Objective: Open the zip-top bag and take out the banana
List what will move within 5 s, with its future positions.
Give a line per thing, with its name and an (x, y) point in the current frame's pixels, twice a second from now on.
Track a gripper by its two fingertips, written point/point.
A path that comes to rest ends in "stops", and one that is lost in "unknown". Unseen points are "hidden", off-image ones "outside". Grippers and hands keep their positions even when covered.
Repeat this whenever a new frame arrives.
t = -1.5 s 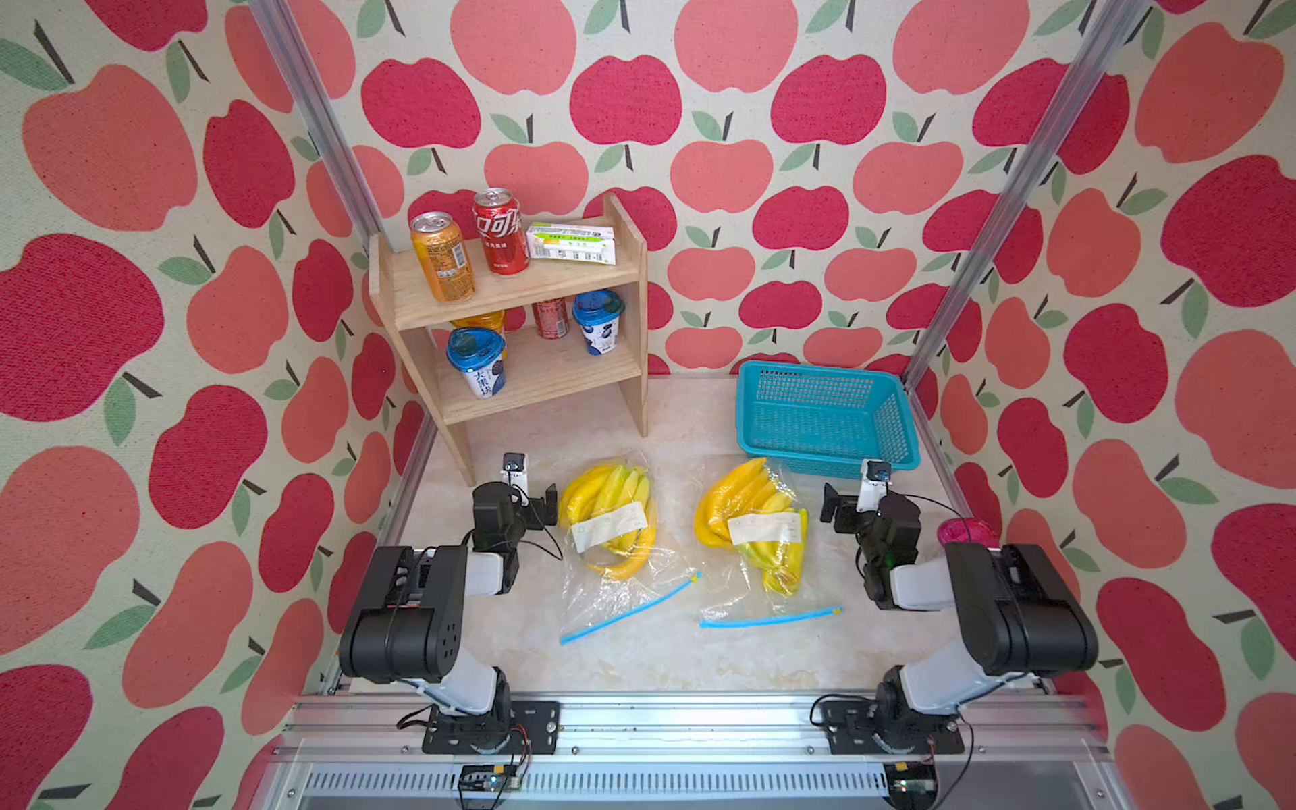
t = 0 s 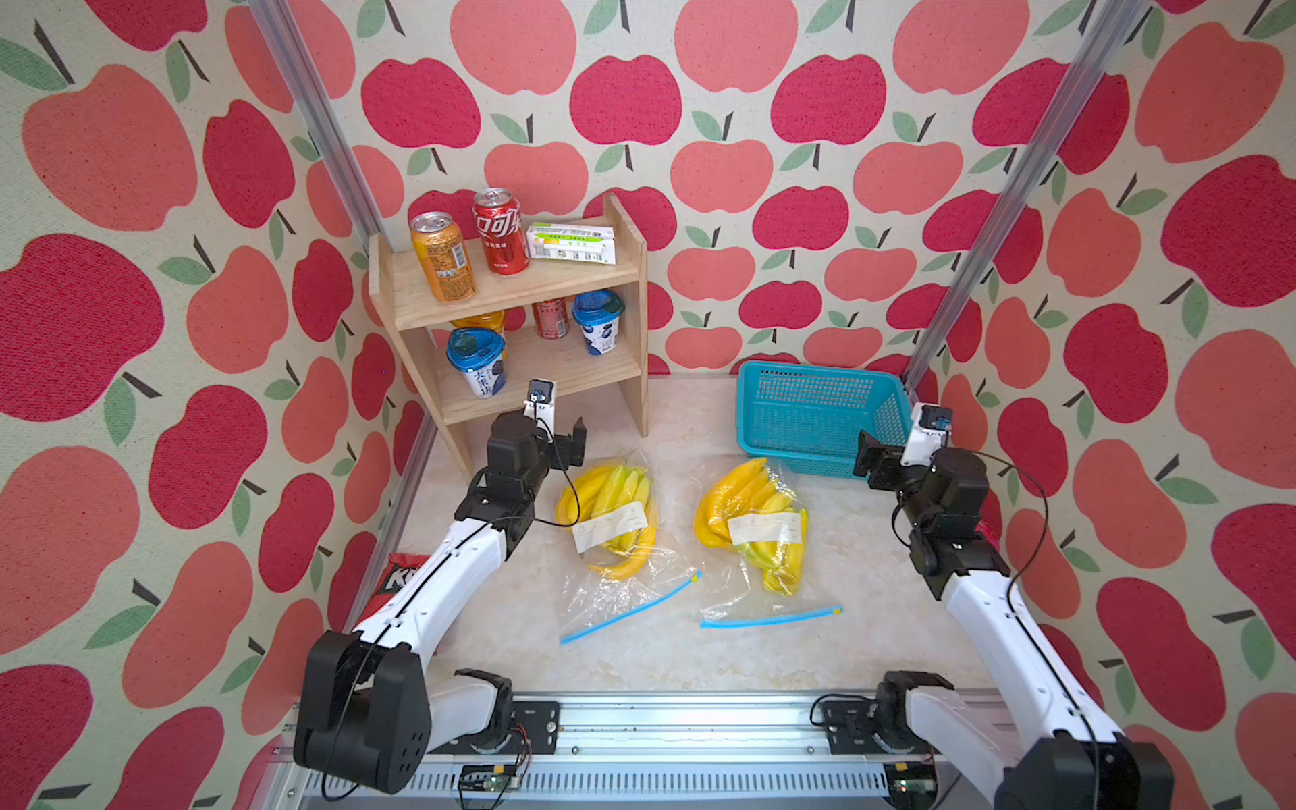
robot's left gripper: (527, 411)/(579, 421) (630, 487)/(672, 523) (665, 557)/(705, 598) (679, 594)/(720, 634) (685, 609)/(725, 645) (696, 604)/(736, 639) (716, 594)/(751, 640) (724, 603)/(745, 649) (736, 597)/(746, 627) (736, 600)/(742, 618) (736, 603)/(737, 604)
robot's right gripper: (862, 434)/(914, 440) (822, 537)/(863, 555) (809, 581)/(842, 605) (814, 591)/(851, 619) (813, 594)/(842, 618) (813, 589)/(830, 604) (811, 588)/(824, 602) (807, 587)/(820, 600) (805, 578)/(816, 590) stops

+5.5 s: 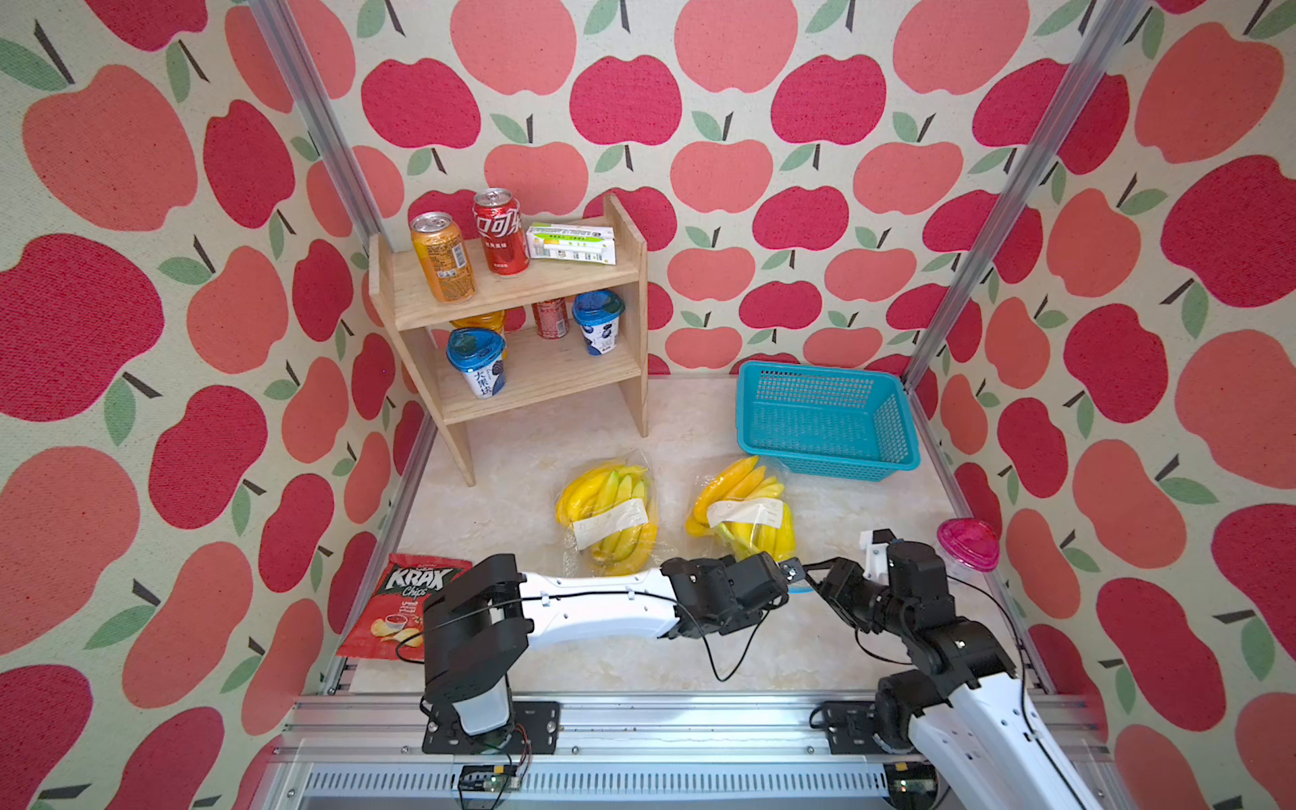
robot's left gripper: (742, 583)/(742, 584) (739, 551)/(740, 553) (741, 550)/(742, 552) (733, 529)/(748, 555) (725, 528)/(741, 554) (727, 528)/(744, 555) (726, 530)/(744, 559) (724, 529)/(742, 558) (723, 527)/(742, 557) (743, 559)/(755, 601) (760, 582)/(766, 624)
robot's right gripper: (801, 570)/(816, 586) (806, 549)/(827, 570) (811, 567)/(838, 591) (805, 595)/(833, 620) (800, 592)/(811, 603) (795, 598)/(820, 621) (793, 592)/(810, 608) (788, 592)/(793, 599) (789, 584)/(790, 584) (794, 558)/(794, 559) (794, 545)/(794, 545)

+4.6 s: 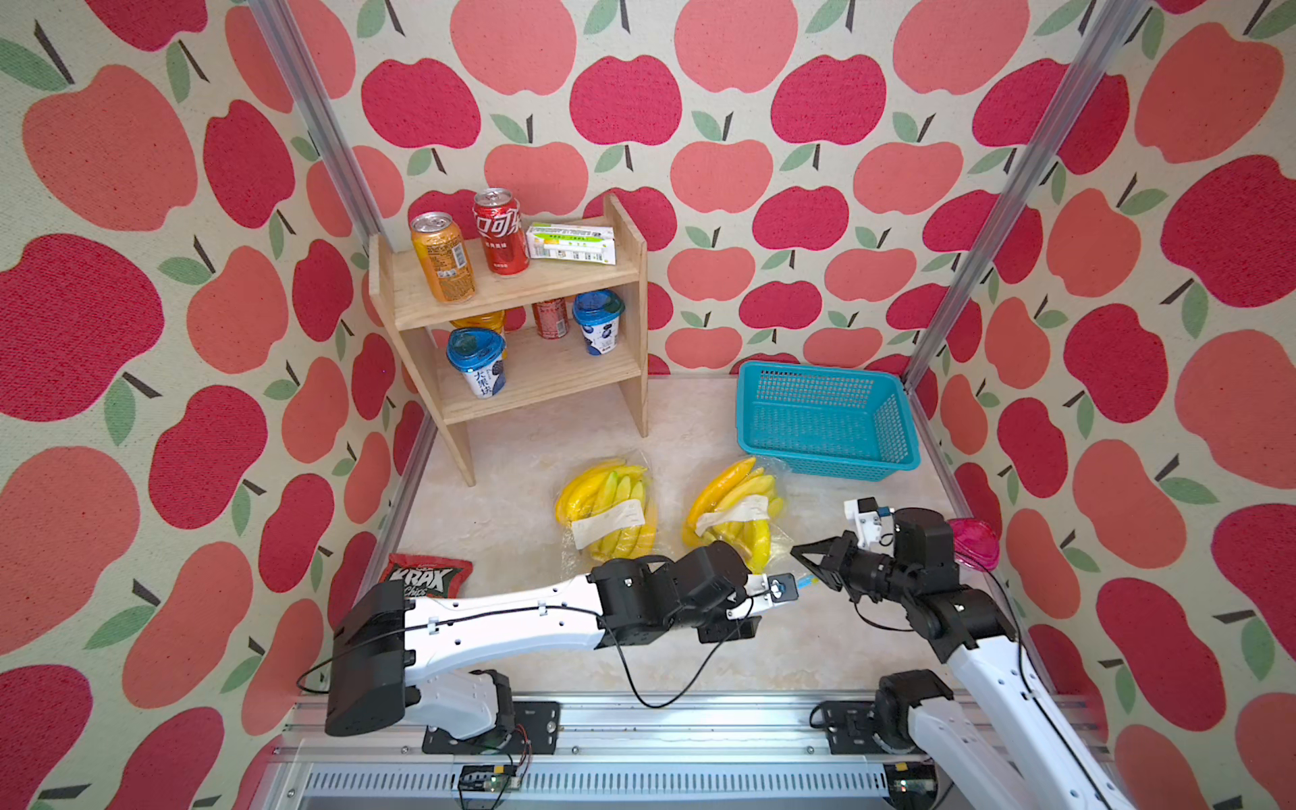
zip-top bag of bananas: (739, 533) (746, 540) (753, 547) (757, 551) (757, 553) (753, 553) (748, 555) (743, 557) (741, 559) (738, 556) (735, 543)
robot's left gripper: (749, 574)/(758, 616) (764, 586)/(769, 627) (777, 583)/(783, 617) (765, 577)/(772, 611) (757, 569)/(767, 605) (748, 559)/(760, 597) stops
robot's right gripper: (792, 551)/(792, 552) (796, 542)/(796, 543) (798, 537)/(798, 538) (797, 561)/(825, 595) (802, 585)/(832, 613) (794, 608)/(813, 628) (788, 606)/(795, 615) (781, 612)/(794, 627) (776, 617)/(787, 629) (767, 636)/(774, 643) (764, 574)/(764, 575)

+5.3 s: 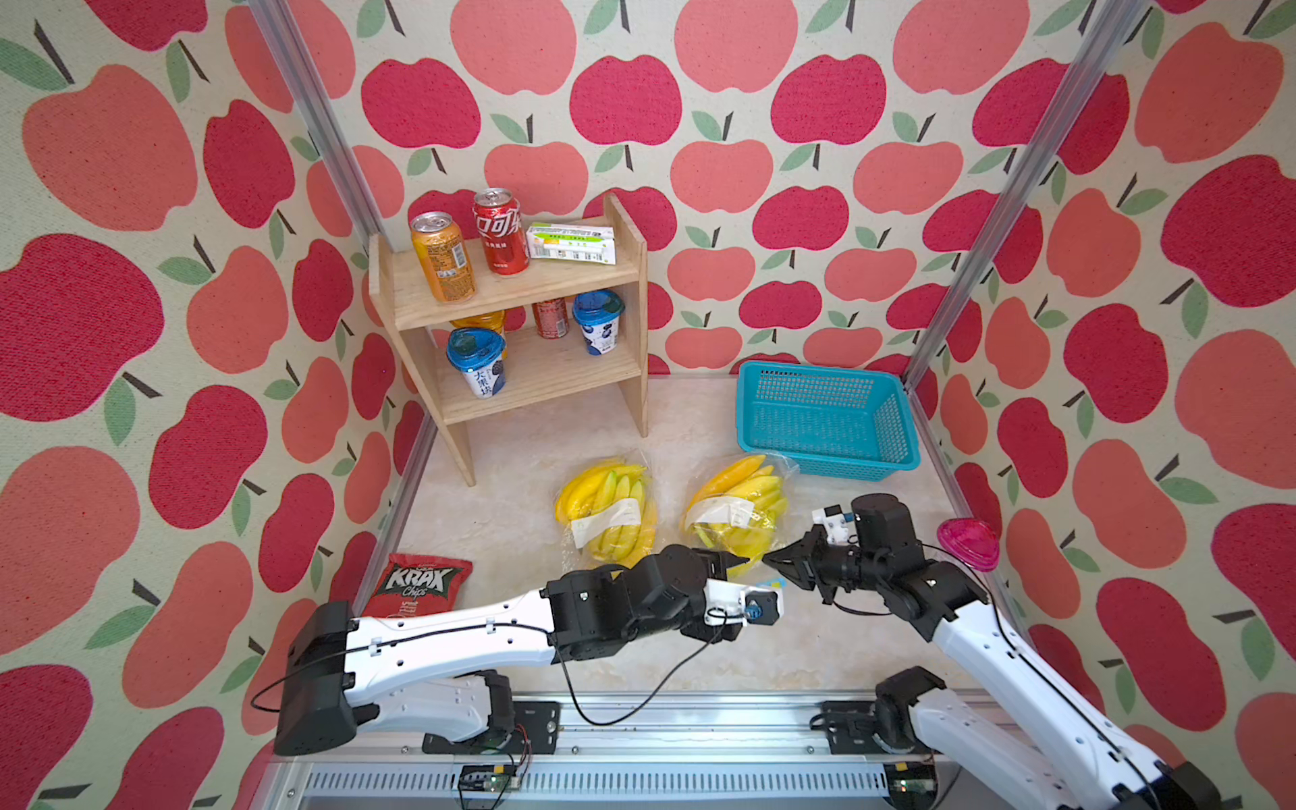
robot's left gripper: (748, 561)/(751, 608) (766, 581)/(765, 613) (772, 548)/(777, 579) (778, 550)/(782, 574) (783, 559)/(785, 574) (784, 561)/(786, 574) (783, 561)/(785, 572) (783, 562)/(784, 568) (786, 558)/(787, 564) stops
robot's right gripper: (764, 559)/(764, 559) (773, 553)/(773, 553) (781, 552)/(781, 553) (780, 556)/(780, 557) (779, 552)/(779, 553) (779, 552)/(779, 553) (779, 553)/(779, 554) (782, 554)/(782, 555) (791, 551)/(791, 552) (791, 548)/(791, 549) (790, 518)/(795, 547)

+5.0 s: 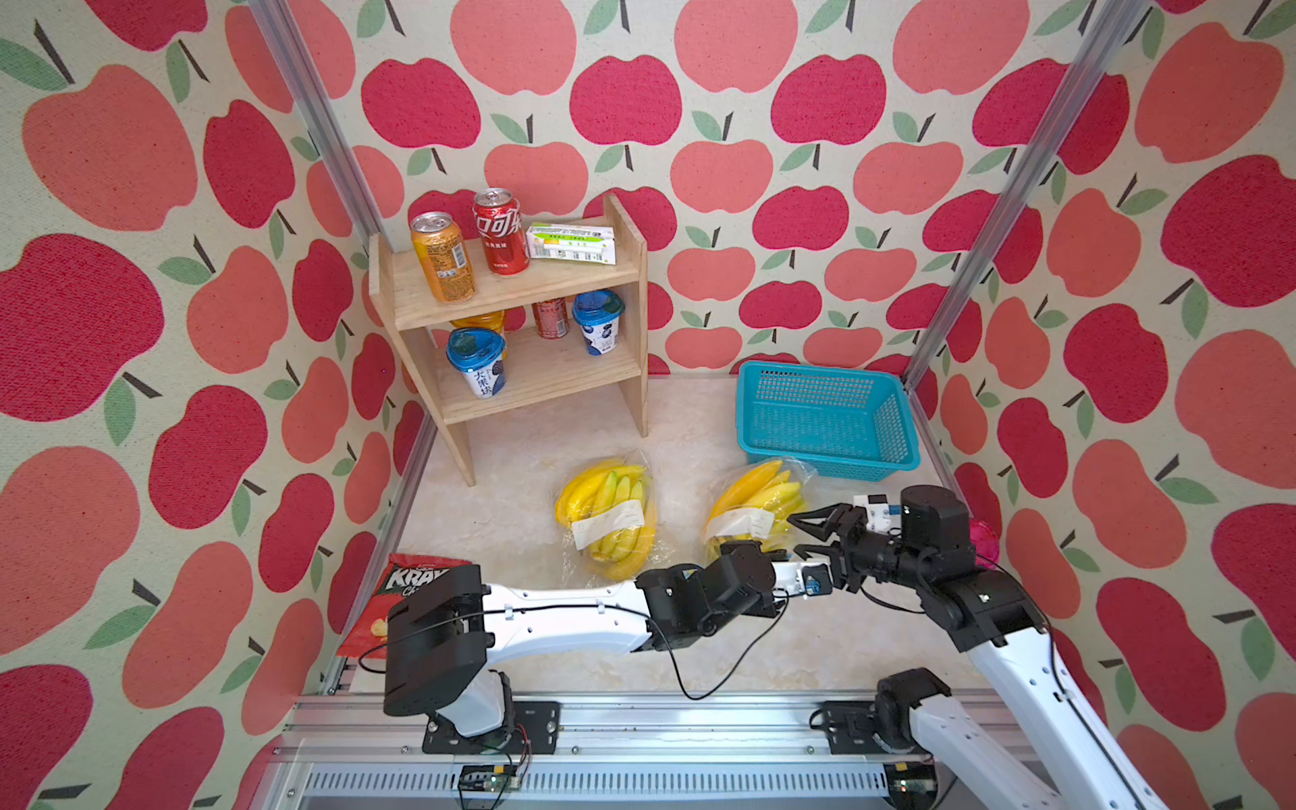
robot's right gripper: (790, 518)/(795, 547) (785, 538)/(791, 558) (785, 545)/(789, 557) (788, 550)/(791, 557) (792, 546)/(793, 550) stops

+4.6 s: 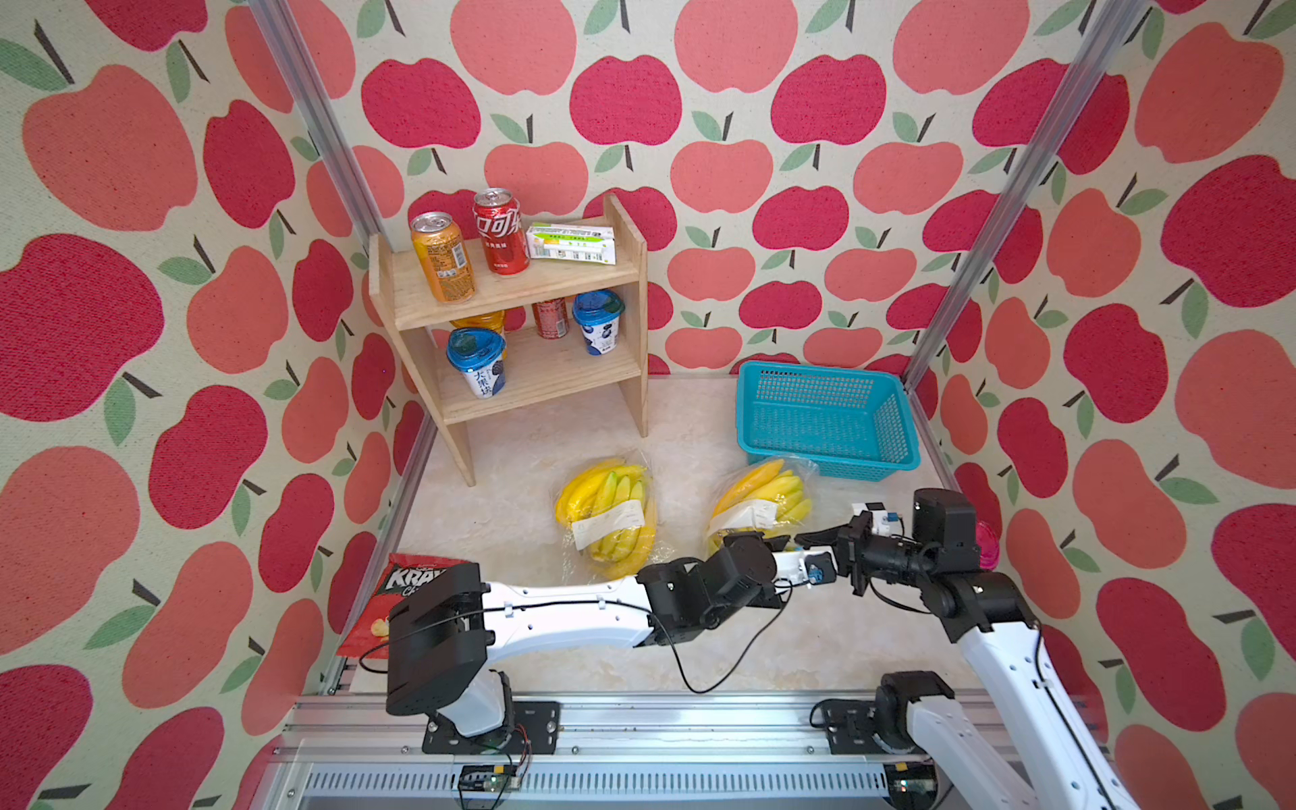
robot's left gripper: (787, 536)/(792, 552) (789, 538)/(793, 551) (791, 543)/(793, 550) (794, 542)/(796, 548) (763, 542)/(765, 548) (690, 563)/(693, 567) (671, 565)/(675, 570) (658, 565)/(675, 592) (718, 565)/(733, 600) (741, 586)/(751, 611) (740, 594)/(748, 613)
robot's right gripper: (796, 538)/(796, 539) (796, 541)/(796, 542) (796, 542)/(796, 543) (806, 537)/(806, 538) (823, 524)/(823, 525) (828, 517)/(828, 518) (830, 520)/(830, 521) stops

